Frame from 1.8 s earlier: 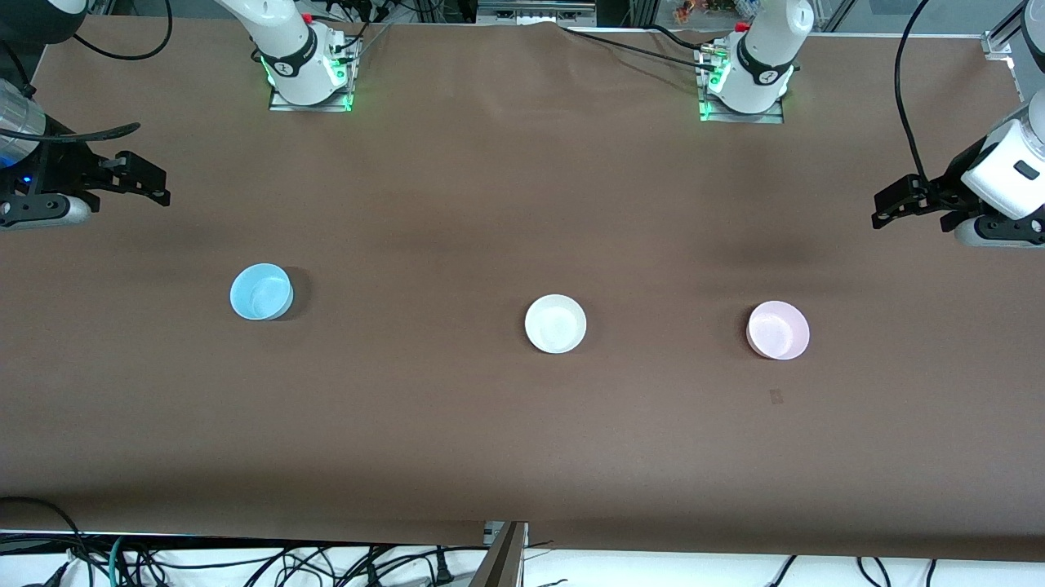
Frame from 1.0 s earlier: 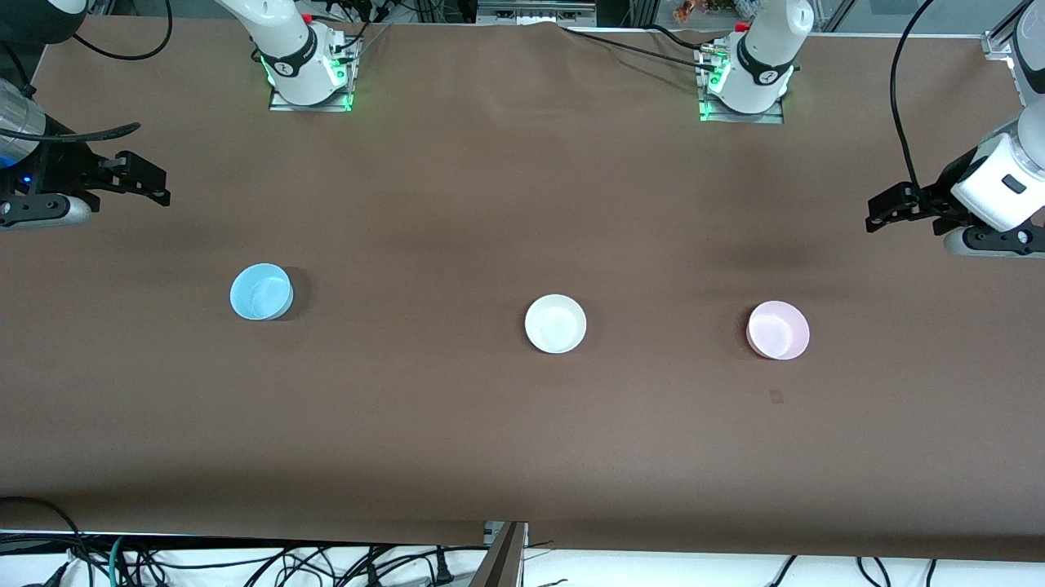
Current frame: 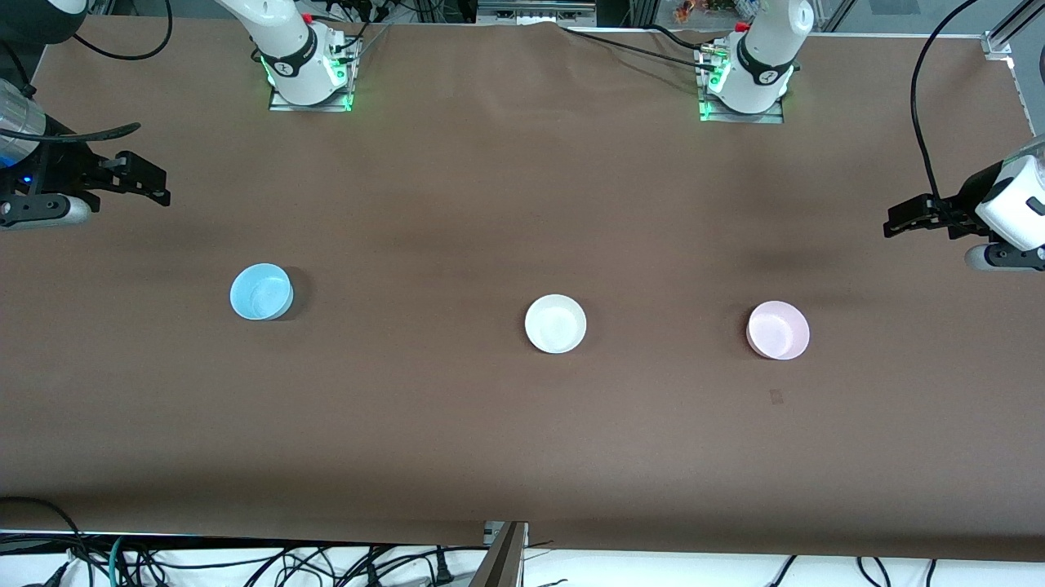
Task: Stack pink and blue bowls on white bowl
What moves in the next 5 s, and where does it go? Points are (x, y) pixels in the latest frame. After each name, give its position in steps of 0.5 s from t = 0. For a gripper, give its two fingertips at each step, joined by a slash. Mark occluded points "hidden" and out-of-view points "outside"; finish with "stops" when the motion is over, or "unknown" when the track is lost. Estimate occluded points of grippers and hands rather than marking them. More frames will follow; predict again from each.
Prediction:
pink bowl: (777, 329) (777, 329) (777, 329) (777, 329) (777, 329) (766, 330) (735, 332) (703, 333) (643, 328) (572, 317) (559, 320)
robot's left gripper: (888, 230)/(948, 231) (885, 235)/(944, 236) (885, 242)/(944, 244) (837, 330)/(886, 330) (804, 331)/(847, 335) (794, 327)/(814, 330) (806, 332)/(807, 333) (787, 341)/(788, 342) (660, 328)/(662, 328) (595, 312)/(596, 313) (581, 320)/(583, 320)
robot's right gripper: (100, 205)/(165, 200) (100, 205)/(165, 200) (101, 205)/(165, 200) (101, 205)/(166, 200) (105, 206)/(168, 201) (113, 209)/(175, 204) (123, 217)/(183, 213) (156, 235)/(212, 230) (173, 288)/(222, 279) (205, 300)/(245, 293) (223, 291)/(239, 289)

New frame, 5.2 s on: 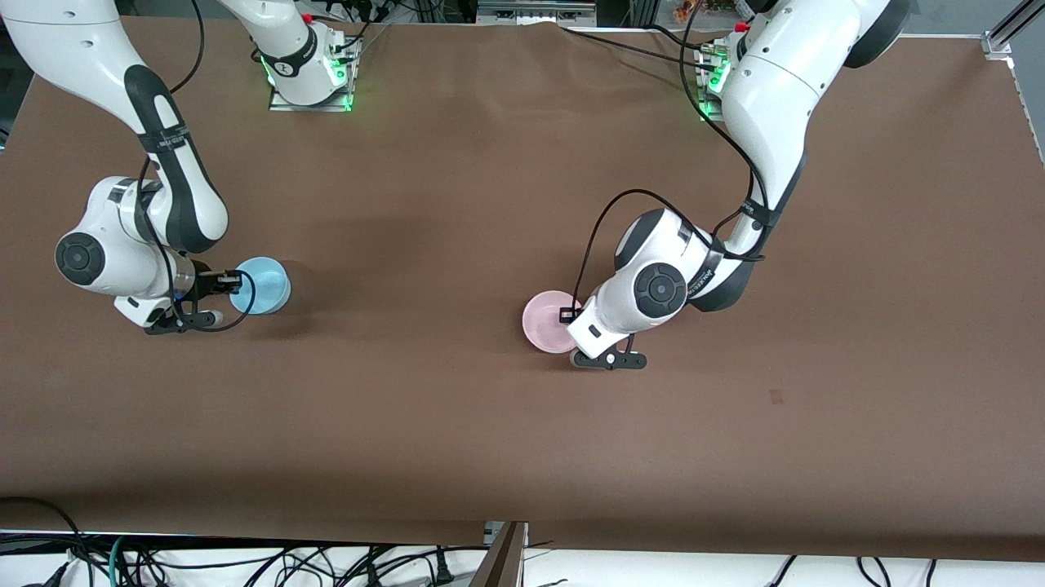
blue bowl: (260, 285) (267, 284) (309, 282) (393, 277) (479, 287) (524, 310) (544, 318) (552, 321) stops
robot's left gripper: (579, 322)/(580, 322) (571, 326)/(594, 327) (608, 325)/(656, 325) (773, 304)/(827, 302) (821, 231)/(887, 231) (849, 236)/(910, 242) (864, 231)/(927, 235) (876, 230)/(943, 234) (881, 221)/(948, 225) stops
robot's right gripper: (231, 290)/(233, 289) (229, 289)/(230, 289) (266, 284)/(267, 284) (362, 274)/(363, 274) (457, 275)/(458, 276) (498, 299)/(499, 299) (527, 309)/(528, 309) (528, 307)/(529, 308) (527, 307)/(528, 308) (524, 306)/(534, 312) (501, 297)/(537, 317)

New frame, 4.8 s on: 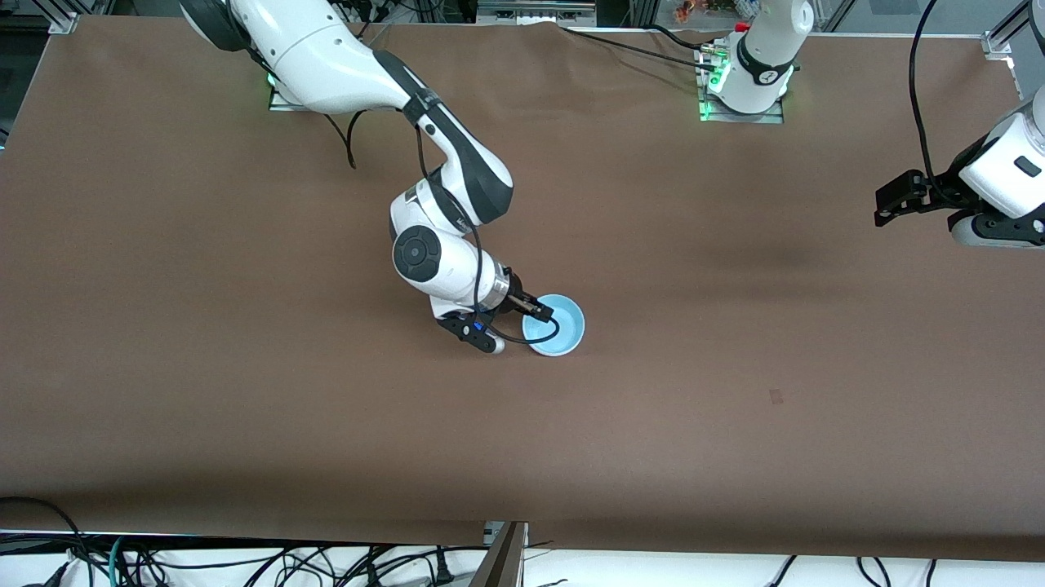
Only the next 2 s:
robot's right gripper: (519, 300)/(545, 314) (421, 307)/(462, 332) (264, 247)/(316, 265) (164, 216)/(218, 221) (139, 204)/(199, 201)

